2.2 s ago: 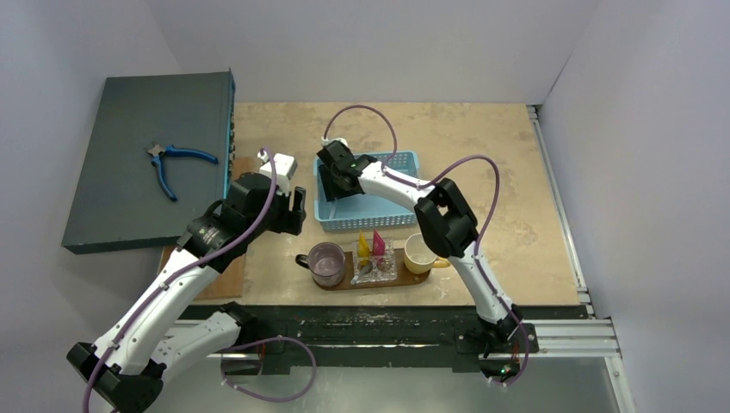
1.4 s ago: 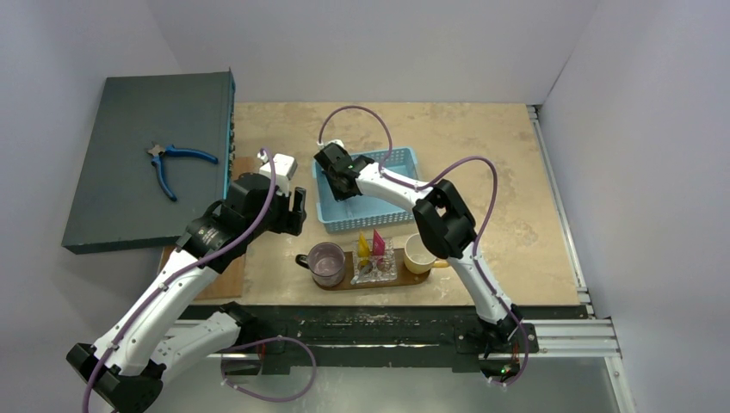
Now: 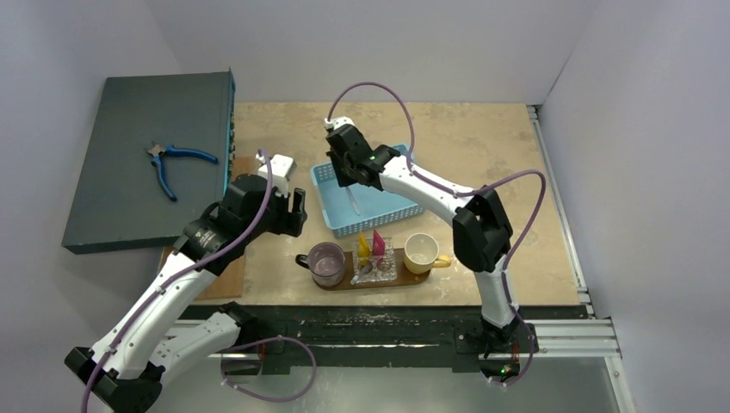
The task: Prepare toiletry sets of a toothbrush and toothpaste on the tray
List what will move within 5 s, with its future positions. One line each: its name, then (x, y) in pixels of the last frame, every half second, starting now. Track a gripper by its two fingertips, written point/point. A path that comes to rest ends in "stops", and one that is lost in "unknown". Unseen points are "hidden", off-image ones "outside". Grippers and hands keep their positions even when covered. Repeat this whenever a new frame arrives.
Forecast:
pale blue toothbrush: (347, 187) (345, 161) (337, 157) (323, 156) (329, 163) (326, 174) (321, 186) (323, 197) (318, 195) stops
robot's left gripper: (280, 207)/(304, 215) (295, 204)/(319, 212) (314, 200)/(337, 205) (324, 195)/(344, 197) (334, 196)/(336, 197) (330, 203)/(331, 203) (319, 219)/(320, 220) (310, 230)/(311, 231) (301, 225)/(303, 226) stops
robot's right gripper: (343, 177)/(343, 177) (342, 152)/(342, 152) (333, 149)/(333, 149) (323, 149)/(323, 149) (329, 156)/(330, 156) (334, 161)/(341, 160) (343, 175)/(360, 169) (346, 164)/(363, 157) (334, 175)/(348, 169) (323, 175)/(336, 171) (321, 171)/(328, 168)

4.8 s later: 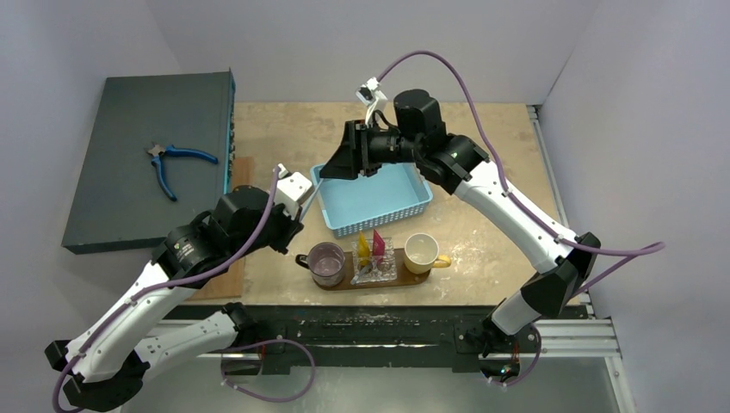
pale blue toothbrush: (315, 194) (315, 193) (324, 196) (339, 202) (355, 207) (372, 234) (384, 255) (384, 259) stops
robot's left gripper: (300, 224)/(301, 225) (299, 223)/(301, 224) (297, 222)/(300, 225) (288, 211)/(312, 230) (289, 207)/(321, 232) (289, 211)/(321, 234) (287, 219)/(318, 241) (285, 225)/(316, 247) stops
robot's right gripper: (321, 172)/(331, 169) (321, 170)/(325, 169) (322, 169)/(323, 169) (335, 175)/(335, 175) (369, 179)/(370, 179) (385, 209)/(385, 209) (398, 230)/(398, 230) (393, 242)/(394, 241) stops

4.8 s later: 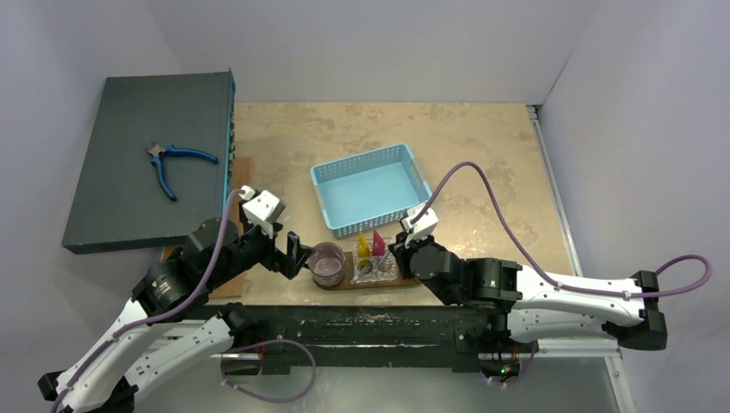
pale blue toothbrush: (382, 262) (381, 263) (380, 264) (379, 266) (378, 269) (375, 270) (371, 272) stops
robot's left gripper: (283, 226)/(313, 248) (283, 226)/(313, 248) (283, 226)/(313, 248) (283, 226)/(313, 248) (283, 226)/(313, 249) (283, 227)/(313, 249) (283, 227)/(313, 249) (283, 227)/(313, 249) (285, 226)/(315, 248) (282, 196)/(318, 215) (260, 155)/(301, 166)
robot's right gripper: (391, 244)/(392, 244) (390, 242)/(390, 242) (391, 245)/(391, 245) (389, 251)/(390, 251) (388, 255)/(389, 254) (385, 262)/(391, 258) (387, 263)/(395, 259) (388, 260)/(401, 253) (393, 227)/(413, 219) (410, 160)/(434, 155) (455, 119)/(480, 118)

